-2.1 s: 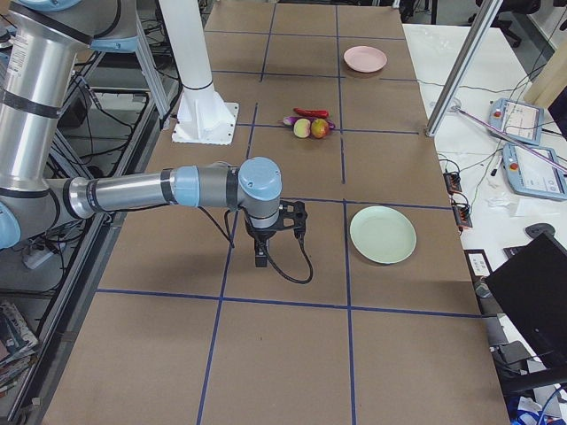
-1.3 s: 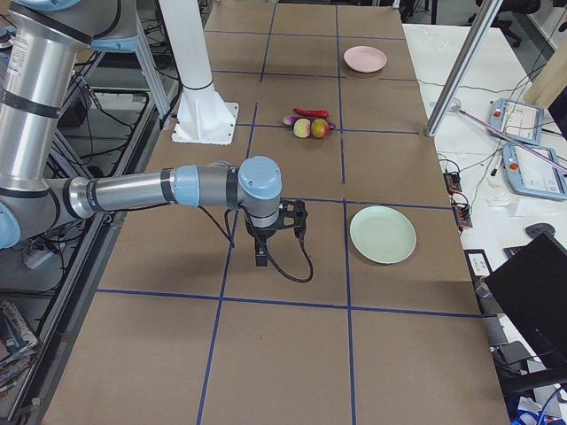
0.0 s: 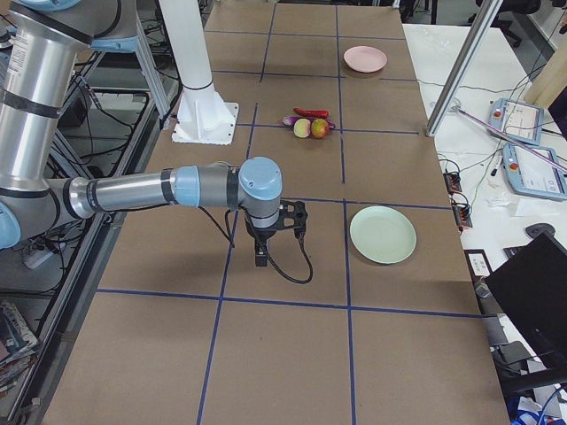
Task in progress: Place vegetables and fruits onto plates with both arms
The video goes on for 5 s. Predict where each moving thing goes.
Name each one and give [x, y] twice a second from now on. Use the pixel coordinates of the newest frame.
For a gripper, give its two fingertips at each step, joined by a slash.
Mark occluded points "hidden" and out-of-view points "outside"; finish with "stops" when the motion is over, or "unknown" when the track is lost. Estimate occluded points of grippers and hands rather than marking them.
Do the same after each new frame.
red-yellow pomegranate: [320, 128] hidden hidden [320, 128] [320, 128] [320, 128] [320, 128] [320, 128] [323, 129] [338, 135] [366, 178]
robot's left gripper: outside outside outside outside outside outside outside outside outside outside [313, 3]/[308, 7]
robot's right gripper: [263, 231]/[262, 261] [281, 214]/[283, 242] [308, 165]/[309, 189] [310, 123]/[309, 143] [317, 102]/[315, 118] [327, 106]/[325, 121] [324, 115]/[324, 127] [321, 121]/[321, 133] [322, 121]/[322, 132] [340, 129]/[339, 139] [370, 169]/[372, 181]

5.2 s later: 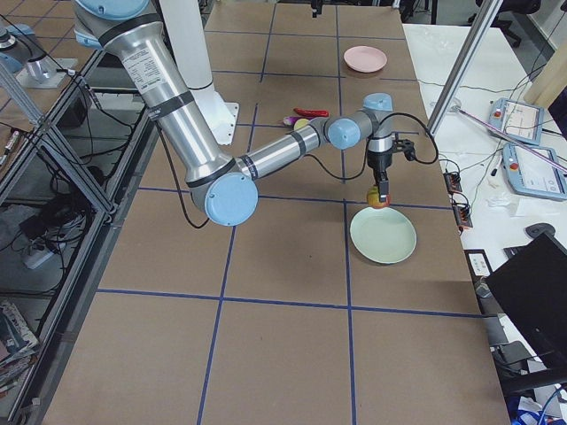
red-yellow pomegranate: [378, 197] [374, 217] [371, 236] [368, 239] stops
red chili pepper: [311, 112] [311, 112] [311, 112] [313, 111] [315, 110] [334, 92] [350, 72] [364, 54] [367, 55] [369, 61] [369, 61]
robot's left gripper: [318, 18]/[314, 21] [323, 66]/[320, 72] [324, 95]/[322, 104] [317, 109]/[314, 117] [318, 113]/[317, 117] [336, 99]/[335, 102] [362, 66]/[363, 69] [368, 54]/[369, 57] [375, 44]/[377, 52] [375, 38]/[379, 48] [375, 38]/[379, 47]
robot's right gripper: [379, 192]/[382, 204] [379, 226]/[382, 239] [380, 213]/[383, 232] [373, 199]/[375, 221] [370, 195]/[371, 218] [360, 176]/[361, 198] [324, 131]/[322, 151] [296, 107]/[293, 125] [296, 110]/[293, 125] [305, 114]/[301, 127] [307, 119]/[303, 131]

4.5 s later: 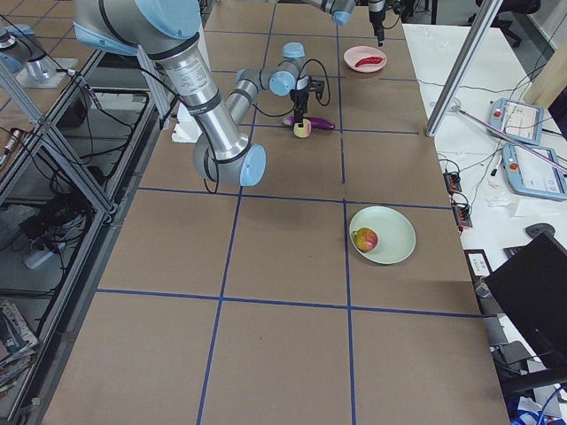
pale yellow peach: [302, 128] [302, 128] [302, 128] [315, 131] [336, 134] [357, 163] [379, 197] [399, 228] stops
purple eggplant: [309, 122] [309, 122] [309, 122] [309, 122] [309, 122] [309, 122] [309, 122] [309, 122] [311, 120] [313, 116] [340, 79]
robot's left gripper: [375, 38]/[379, 48] [375, 38]/[379, 47] [374, 38]/[379, 47] [366, 55]/[372, 63] [349, 82]/[352, 89] [339, 91]/[340, 98] [329, 102]/[328, 109] [321, 114]/[318, 123] [319, 120]/[316, 129] [322, 118]/[321, 122] [348, 81]/[348, 85]
robot's right gripper: [305, 114]/[301, 127] [307, 119]/[303, 131] [306, 121]/[303, 132] [307, 120]/[304, 130] [334, 124]/[332, 136] [374, 162]/[372, 173] [396, 197]/[394, 210] [403, 211]/[402, 226] [411, 200]/[410, 220] [407, 193]/[406, 215] [370, 180]/[369, 205]

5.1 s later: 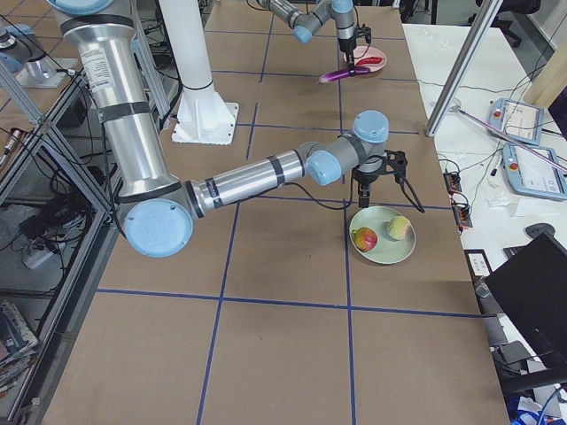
purple eggplant: [345, 73] [363, 46] [369, 43] [367, 47] [362, 52] stops
robot's left gripper: [351, 74]/[352, 78] [367, 43]/[369, 47] [373, 41]/[375, 44] [368, 50]/[370, 54] [366, 47]/[369, 56] [362, 36]/[366, 42] [337, 15]/[337, 19] outside/[315, 2] outside outside outside
robot's right gripper: [363, 181]/[362, 206] [329, 195]/[332, 221] [326, 195]/[329, 221] [326, 195]/[329, 221] [327, 194]/[330, 220] [329, 195]/[330, 221] [324, 206]/[325, 234] [294, 228]/[294, 258] [275, 238]/[274, 269] [268, 243]/[268, 274] [264, 246]/[263, 276]

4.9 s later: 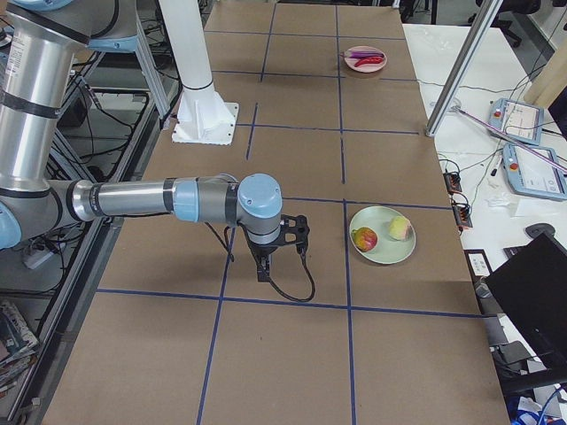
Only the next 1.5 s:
robot's right gripper: [265, 245]/[264, 276] [262, 247]/[262, 278] [265, 247]/[265, 278] [275, 242]/[276, 273]

